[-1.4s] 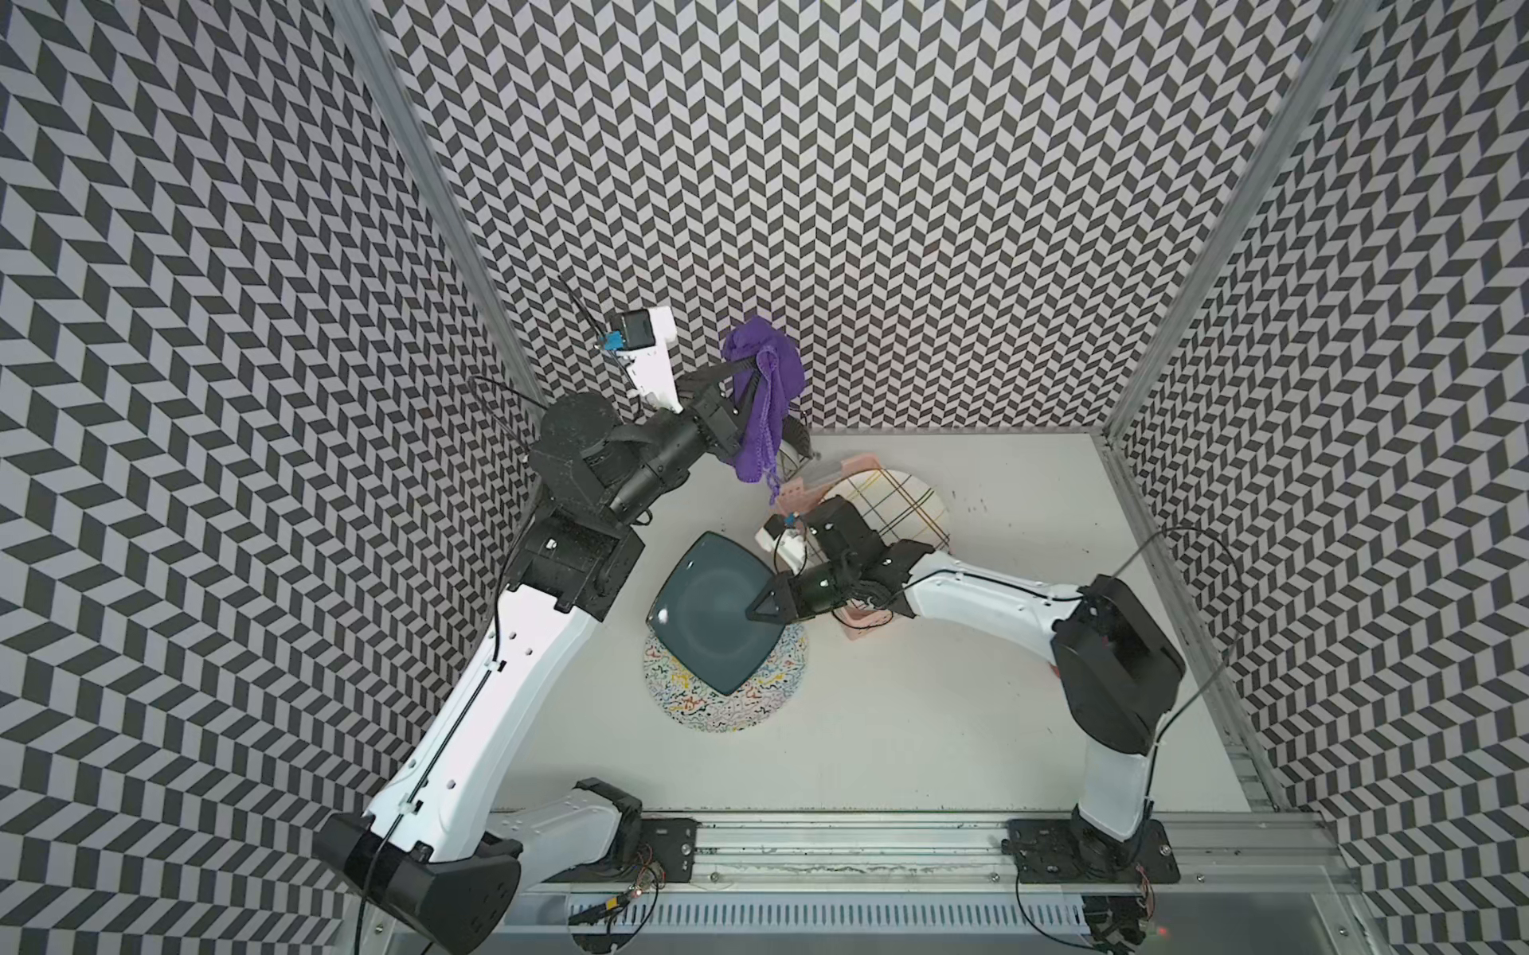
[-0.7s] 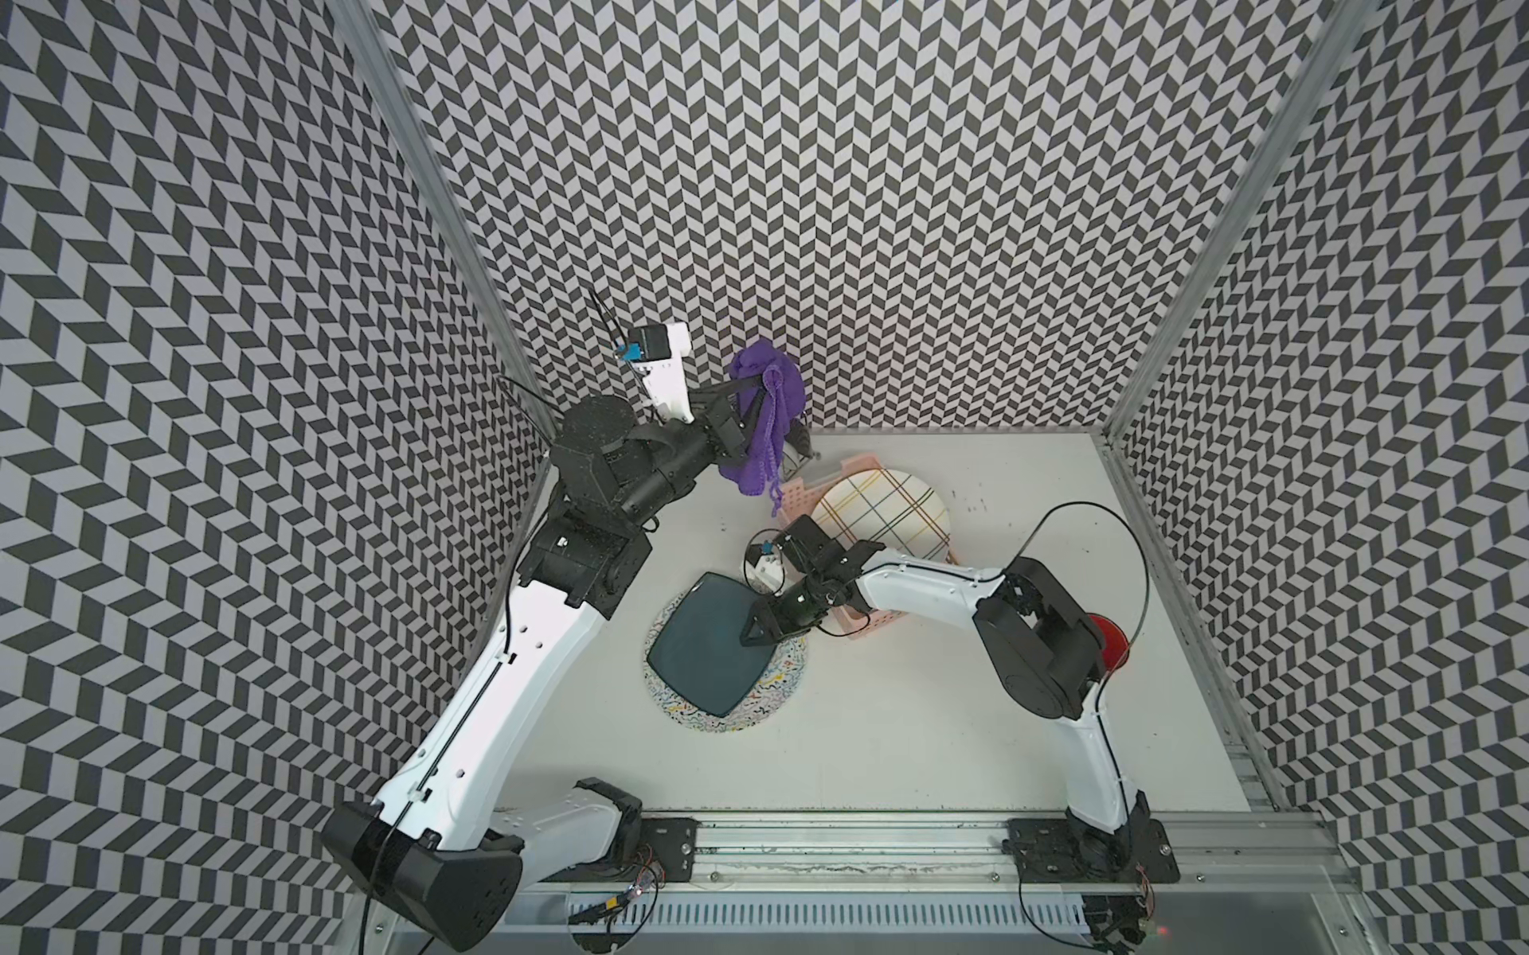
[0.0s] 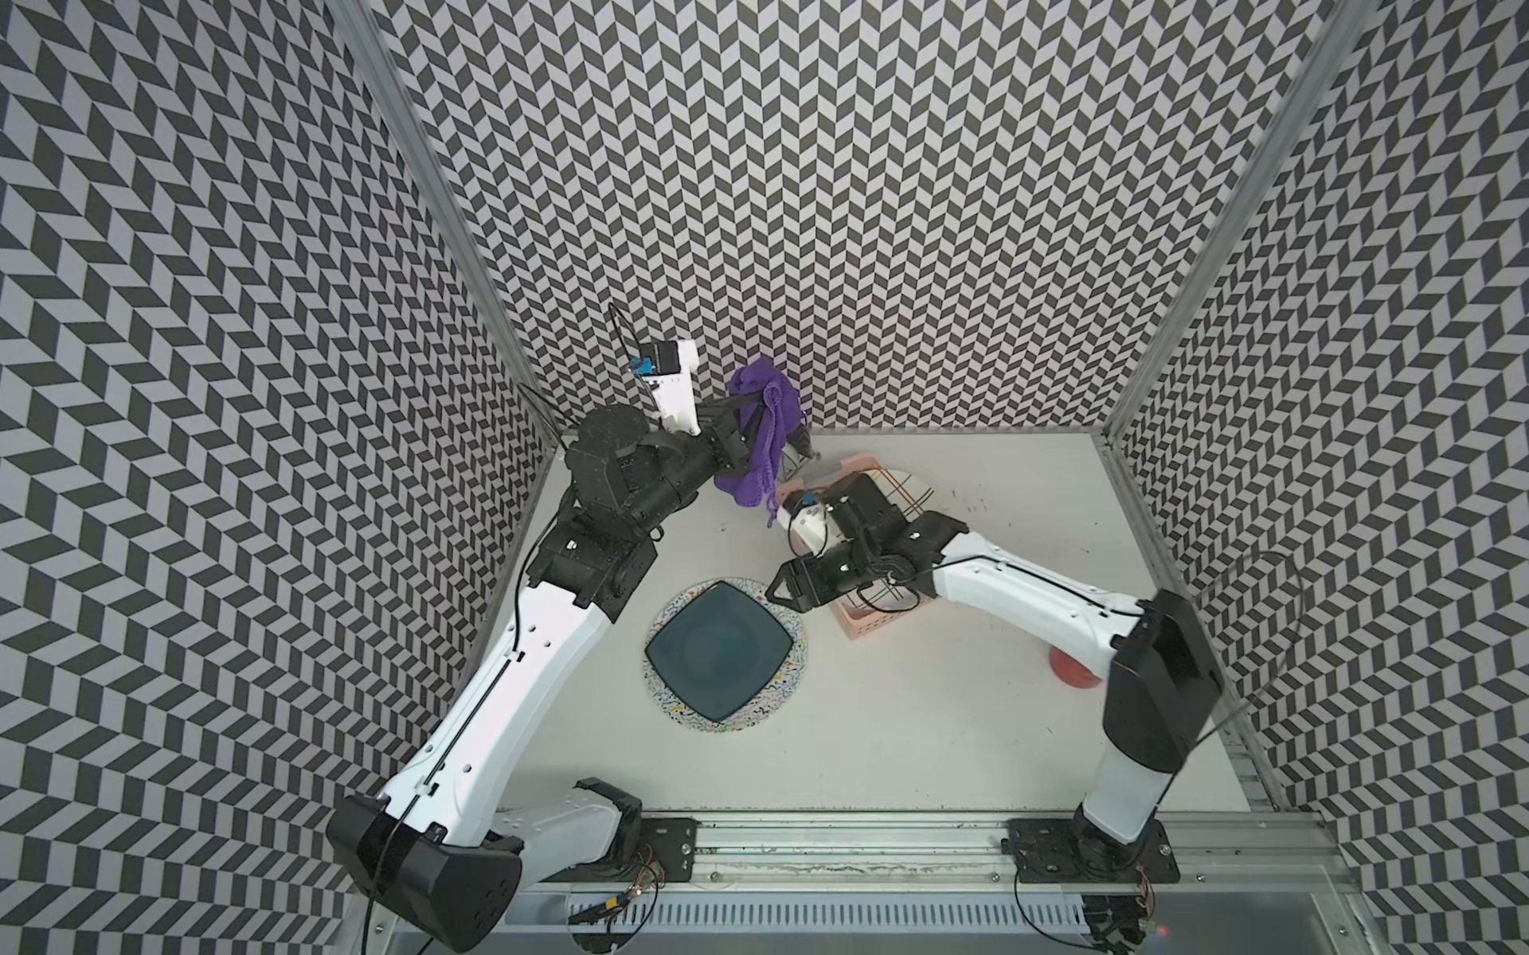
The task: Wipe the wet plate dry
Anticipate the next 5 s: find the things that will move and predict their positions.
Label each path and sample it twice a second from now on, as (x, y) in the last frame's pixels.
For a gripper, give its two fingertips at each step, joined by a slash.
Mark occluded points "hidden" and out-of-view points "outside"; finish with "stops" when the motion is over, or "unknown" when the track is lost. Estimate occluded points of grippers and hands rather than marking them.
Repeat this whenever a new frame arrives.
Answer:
white plaid plate: (877, 535) (877, 535) (877, 535) (877, 532) (880, 511) (862, 485) (847, 457) (834, 445) (806, 460) stops
purple cloth: (760, 432) (763, 493) (766, 553) (774, 579) (769, 544) (795, 509) (817, 488) (801, 462) (761, 429) (789, 426) (811, 426)
robot's left gripper: (758, 395)/(761, 395) (760, 487)/(763, 487) (775, 534)/(778, 534) (796, 551)/(798, 551) (797, 543)/(800, 543) (796, 456)/(799, 456) (866, 462)/(869, 463) (816, 444)/(819, 444) (770, 404)/(773, 404) (823, 401)/(826, 402) (837, 386)/(840, 387)
robot's right gripper: (771, 593)/(799, 582) (942, 477)/(976, 486) (919, 499)/(950, 508) (912, 503)/(931, 510) (906, 518)/(909, 519) (882, 482)/(883, 483) (871, 446)/(871, 449) (867, 452)/(868, 455) (843, 468)/(845, 470) stops

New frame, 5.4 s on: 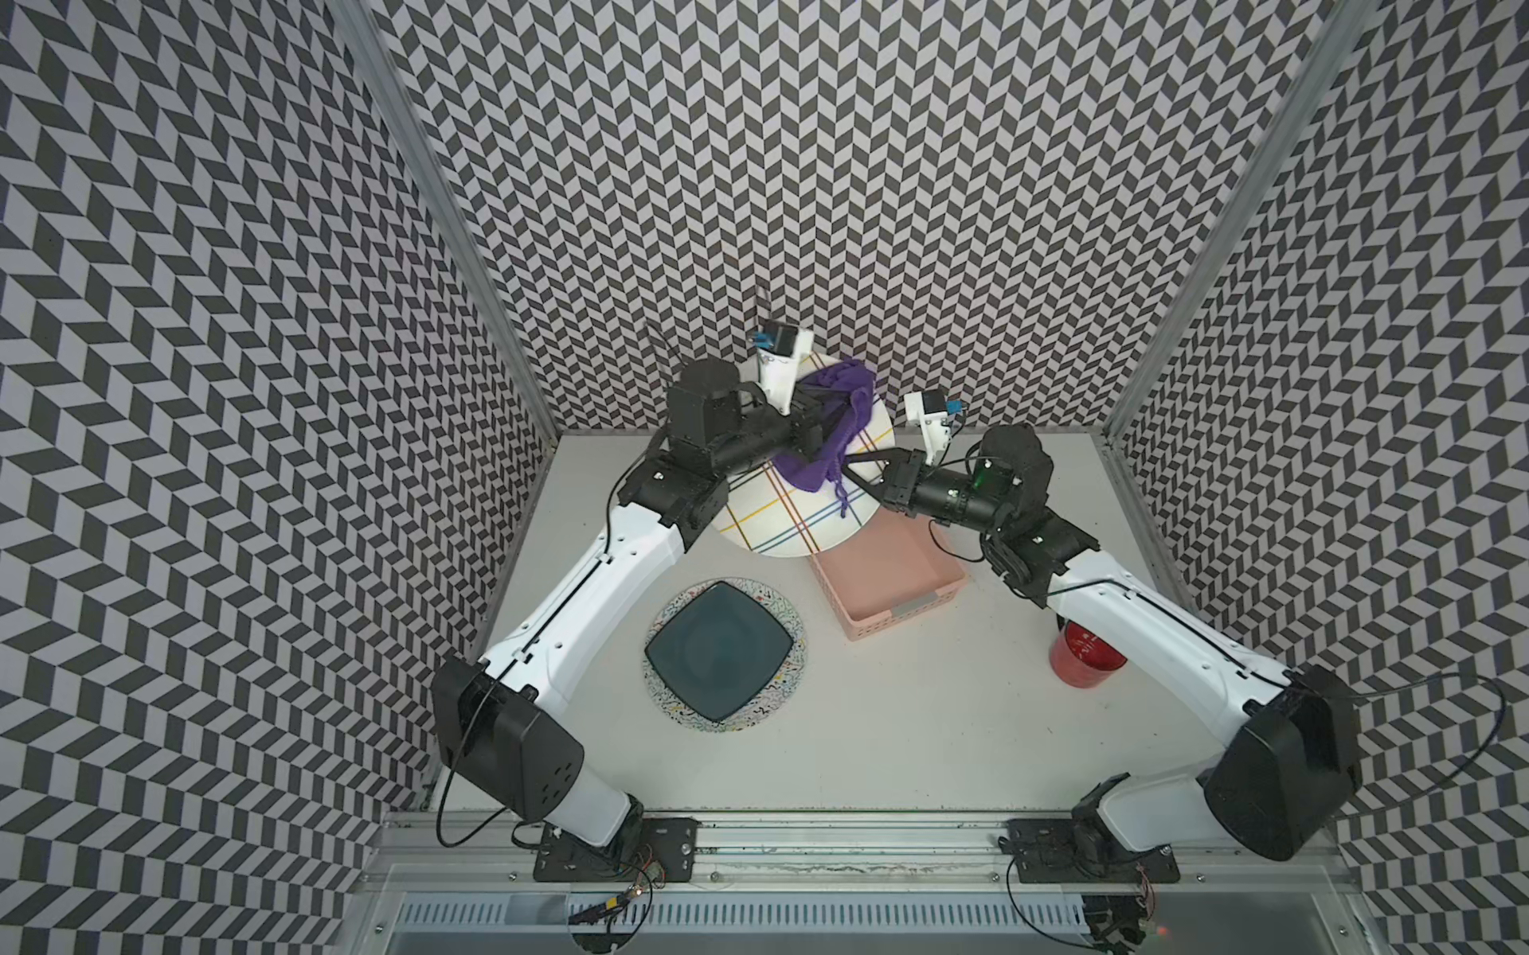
white plaid plate: (805, 461) (877, 375) (849, 373) (798, 396) (836, 366) (908, 284) (934, 343) (874, 402) (860, 388) (835, 411) (809, 454)
purple cloth: (824, 425) (765, 433) (736, 418) hidden hidden (827, 425) (773, 394) (797, 426) (867, 466) (832, 442) (795, 419)
robot's left gripper: (840, 393)/(843, 394) (742, 408)/(744, 407) (740, 374)/(738, 373) (812, 373)/(809, 372) (773, 324)/(769, 323) (859, 351)/(856, 350) (774, 348)/(774, 348) (795, 396)/(798, 397) (849, 418)/(852, 420) (807, 389)/(811, 390) (758, 375)/(761, 376)
robot's right gripper: (837, 463)/(838, 464) (920, 410)/(919, 413) (909, 408)/(906, 409) (875, 366)/(872, 367) (873, 426)/(870, 425) (958, 315)/(954, 314) (970, 387)/(969, 390) (912, 432)/(913, 434) (907, 407)/(907, 409) (876, 429)/(877, 432) (846, 467)/(848, 469)

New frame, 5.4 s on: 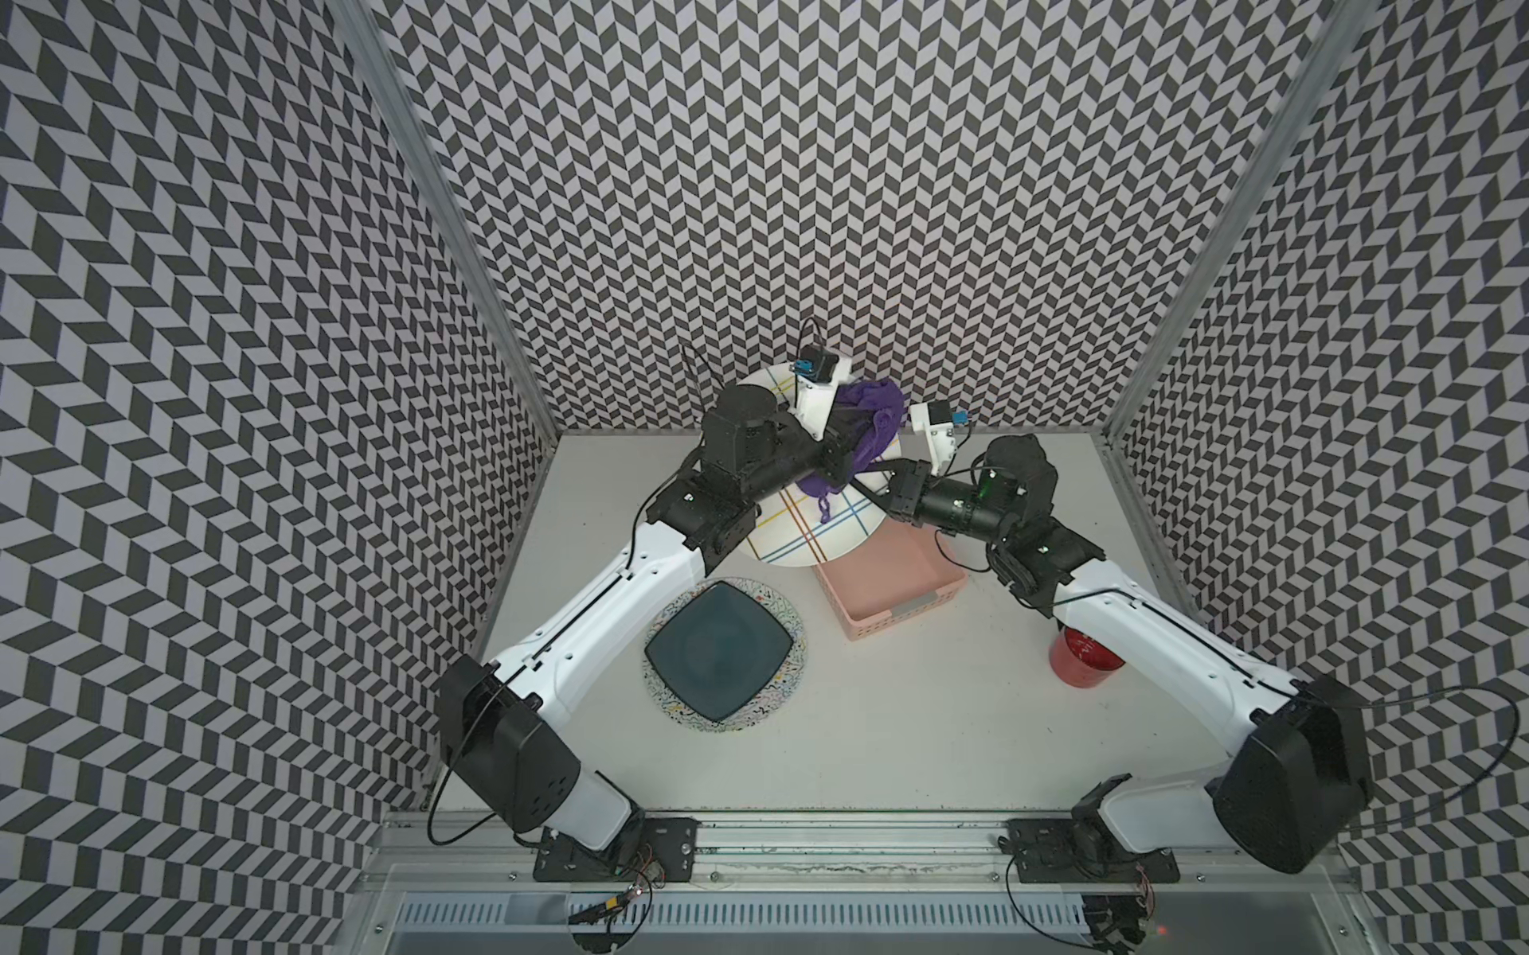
white plaid plate: (807, 466) (823, 435) (838, 405) (825, 381) (819, 403) (837, 491) (810, 548) (771, 597) (732, 647) (724, 657) (724, 657)
purple cloth: (858, 432) hidden hidden hidden hidden (693, 454) (695, 456) (697, 459) (700, 463) (720, 500) (741, 536)
robot's left gripper: (862, 408)/(866, 410) (851, 393)/(854, 394) (733, 356)/(732, 355) (816, 358)/(814, 357) (862, 387)/(862, 387) (700, 417)/(703, 416) (695, 409)/(698, 409) (691, 412)/(694, 412) (699, 421)/(703, 421) (723, 461)/(743, 459) (689, 463)/(747, 458)
robot's right gripper: (843, 474)/(844, 475) (846, 472)/(847, 474) (915, 418)/(914, 419) (910, 378)/(907, 379) (924, 338)/(921, 339) (930, 466)/(931, 469) (761, 604)/(764, 603) (756, 628)/(775, 626) (780, 618)/(817, 608) (784, 566)/(822, 553) (946, 490)/(997, 499)

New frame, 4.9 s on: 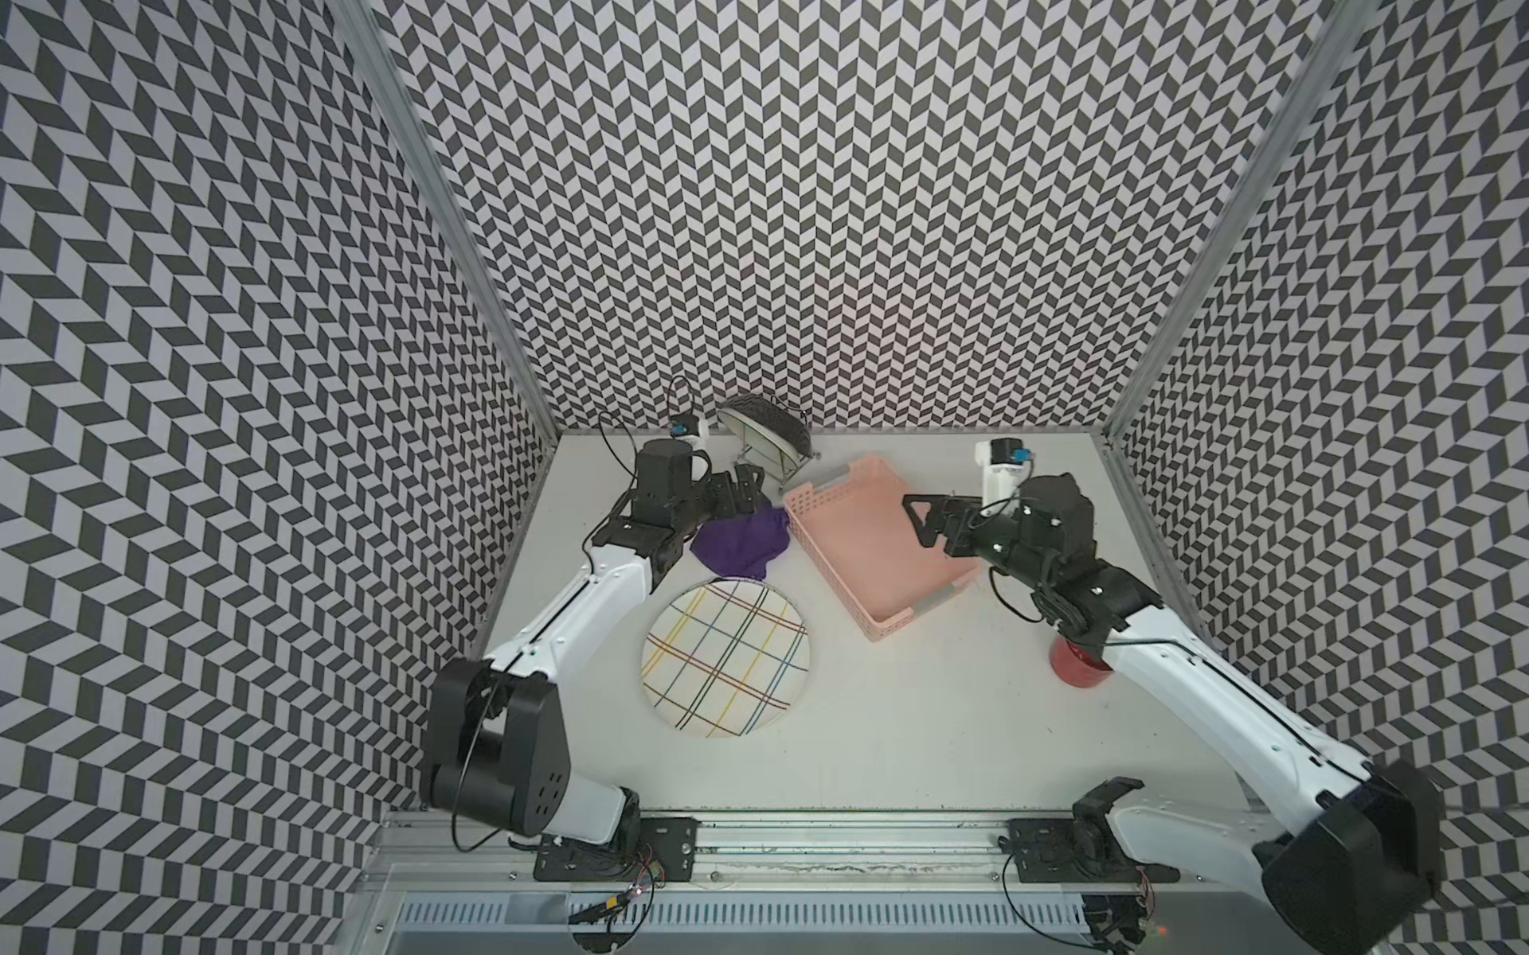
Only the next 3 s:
robot's left gripper: (703, 478)/(758, 473) (624, 534)/(687, 526) (606, 564)/(669, 554) (601, 571)/(664, 560) (597, 558)/(659, 548) (605, 549)/(665, 544) (607, 546)/(667, 542)
robot's right gripper: (902, 501)/(948, 503) (1026, 538)/(1087, 555) (1026, 544)/(1089, 555) (1008, 538)/(1069, 540) stops

